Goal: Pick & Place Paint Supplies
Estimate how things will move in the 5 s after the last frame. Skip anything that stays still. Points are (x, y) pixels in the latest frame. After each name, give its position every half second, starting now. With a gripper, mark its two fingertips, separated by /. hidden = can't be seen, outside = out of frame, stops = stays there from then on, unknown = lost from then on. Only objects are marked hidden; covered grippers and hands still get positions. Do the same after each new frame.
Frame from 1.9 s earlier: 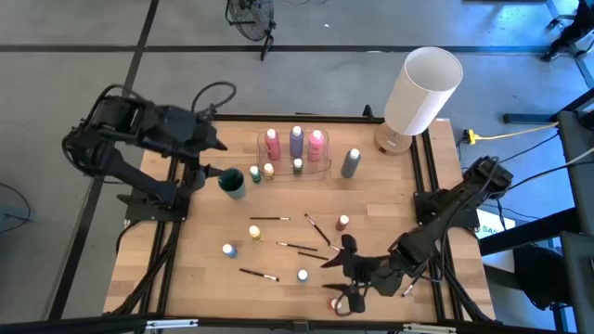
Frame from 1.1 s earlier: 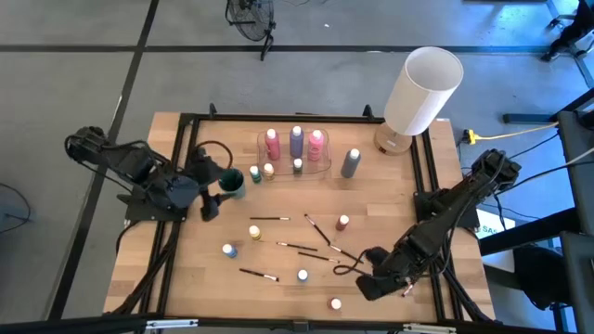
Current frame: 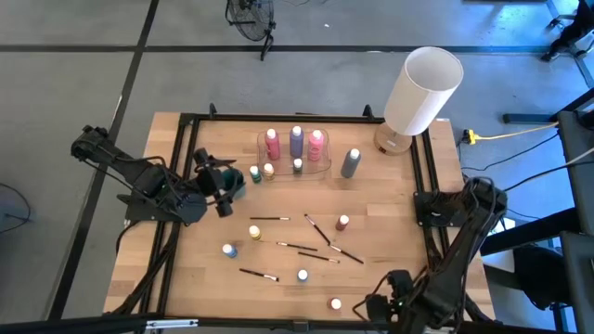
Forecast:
robot's right gripper: (382, 311)/(398, 311) (378, 319)/(393, 315) (367, 323)/(381, 320) (381, 310)/(397, 310) (391, 300)/(407, 299) (404, 281)/(420, 279) (411, 255)/(427, 253) (393, 265)/(407, 264) (377, 293)/(392, 293) (383, 299)/(398, 299) (392, 310)/(408, 309)

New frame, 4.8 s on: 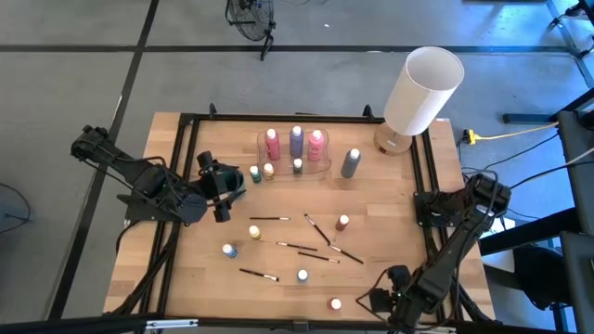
robot's right gripper: (387, 306)/(402, 305) (395, 317)/(409, 313) (393, 322)/(403, 311) (402, 315)/(399, 298) (404, 304)/(396, 289) (415, 304)/(404, 290) (408, 305)/(397, 291) (409, 304)/(399, 291) (408, 302)/(398, 289) stops

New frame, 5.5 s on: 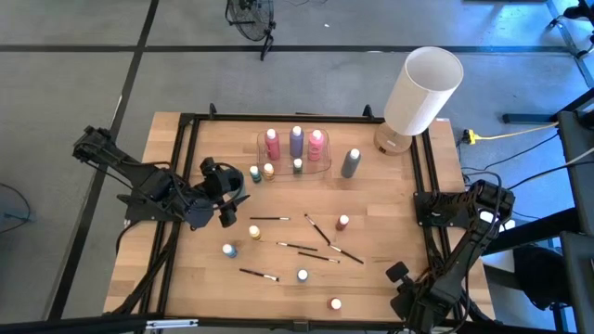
black paintbrush: (415, 281) (416, 281) (406, 274) (386, 266) (355, 267) (334, 289) (324, 283) (316, 281) (310, 280) stops
robot's left gripper: (242, 175)/(250, 195) (242, 175)/(250, 195) (242, 175)/(250, 195) (242, 175)/(250, 195) (266, 191)/(269, 214) (306, 250)/(300, 276) (311, 279)/(303, 303) (316, 270)/(309, 296) (317, 268)/(310, 294) (316, 270)/(311, 293) (316, 273)/(312, 287)
robot's right gripper: (405, 296)/(404, 294) (395, 290)/(395, 290) (382, 277)/(382, 277) (372, 263)/(372, 262) (339, 277)/(339, 277) (324, 307)/(324, 307) (312, 302)/(312, 302) (305, 302)/(305, 302) (300, 300)/(300, 300) stops

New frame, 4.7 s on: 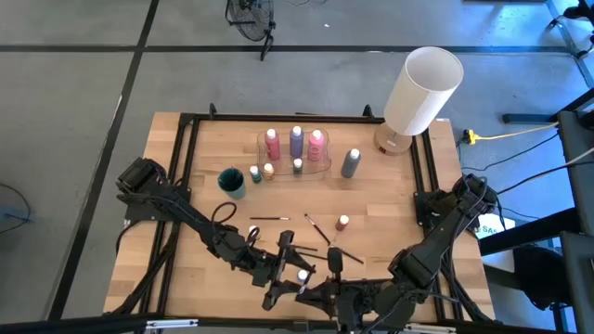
black paintbrush: (307, 279) (307, 279) (308, 280) (309, 281) (308, 279) (304, 267) (284, 220) (247, 180) (234, 174) (230, 175) (228, 176)
robot's left gripper: (316, 273)/(311, 290) (316, 274)/(313, 286) (314, 280)/(313, 283) (314, 280)/(314, 282) (315, 279)/(314, 281) (314, 264)/(314, 266) (290, 209)/(291, 211) (250, 176)/(251, 178) (240, 172)/(241, 173) (232, 172)/(234, 173) (233, 174)/(234, 175)
robot's right gripper: (297, 299)/(297, 299) (297, 299)/(297, 299) (297, 298)/(297, 298) (297, 297)/(297, 297) (303, 303)/(303, 292) (345, 315)/(348, 300) (369, 326)/(371, 312) (368, 320)/(369, 306) (365, 315)/(366, 301) stops

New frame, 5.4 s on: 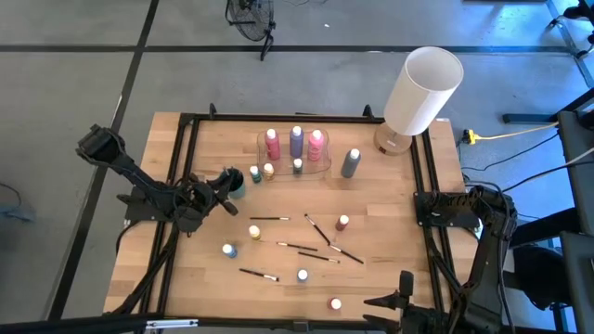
robot's left gripper: (233, 174)/(234, 175) (233, 174)/(234, 175) (232, 174)/(235, 176) (231, 173)/(236, 177) (238, 178)/(243, 183) (249, 193)/(251, 201) (244, 233)/(240, 242) (246, 228)/(236, 249) (241, 233)/(226, 258) (261, 216)/(259, 244) (254, 219)/(255, 244)
robot's right gripper: (363, 315)/(364, 302) (363, 314)/(364, 301) (363, 314)/(364, 301) (364, 312)/(365, 299) (364, 311)/(365, 298) (364, 311)/(365, 299) (362, 310)/(363, 298) (353, 304)/(355, 292) stops

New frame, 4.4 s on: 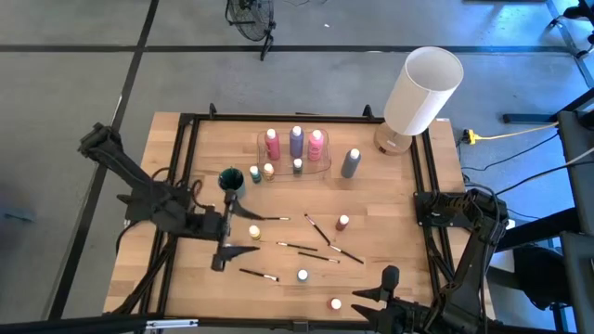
robot's left gripper: (265, 220)/(261, 247) (253, 216)/(253, 241) (261, 225)/(262, 248) (253, 220)/(259, 239) (250, 221)/(260, 235) (246, 222)/(258, 236) (249, 226)/(260, 239) stops

